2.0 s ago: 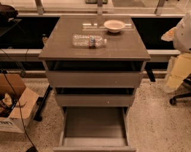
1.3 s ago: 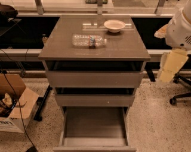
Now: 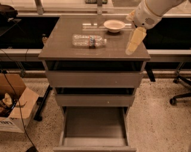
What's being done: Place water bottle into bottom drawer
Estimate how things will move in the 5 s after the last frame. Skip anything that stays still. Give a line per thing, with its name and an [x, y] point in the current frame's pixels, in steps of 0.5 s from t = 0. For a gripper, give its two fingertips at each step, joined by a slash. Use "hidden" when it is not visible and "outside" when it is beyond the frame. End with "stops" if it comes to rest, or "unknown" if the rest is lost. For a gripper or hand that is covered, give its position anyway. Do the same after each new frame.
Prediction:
clear plastic water bottle: [89, 41] [89, 41] [89, 41] [89, 41] [89, 41] [89, 41] [89, 41] [91, 42] [95, 41] [100, 39] [105, 37]
robot gripper with yellow fingers: [128, 53]/[127, 18] [124, 53]/[122, 18] [110, 53]/[110, 19] [100, 52]/[100, 21] [90, 51]/[92, 23] [86, 52]/[89, 27] [86, 53]/[89, 32] [90, 48]/[91, 35] [94, 46]/[96, 35] [99, 45]/[101, 32] [104, 43]/[107, 29]

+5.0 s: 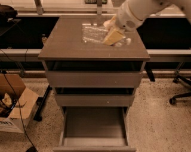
clear plastic water bottle: [105, 37] [106, 62] [106, 88] [103, 104] [100, 109] [103, 111] [106, 114] [110, 119] [111, 120] [110, 121] [104, 123]
robot gripper with yellow fingers: [104, 43]/[107, 29] [104, 69]/[107, 55] [104, 94]/[107, 81] [101, 110]/[103, 99] [98, 114]/[101, 104] [101, 116]/[104, 107] [104, 118]/[106, 110] [108, 123]/[110, 115] [109, 124]/[112, 116] [108, 125]/[110, 117] [103, 127]/[105, 120]

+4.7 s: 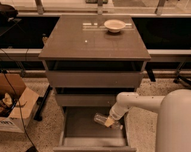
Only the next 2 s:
clear plastic water bottle: [108, 121] [103, 124] [99, 127] [98, 130] [99, 132]
robot gripper with yellow fingers: [106, 126]/[109, 118] [101, 128]/[103, 121] [98, 130]/[101, 124] [96, 132]/[100, 127] [97, 134]/[100, 129]

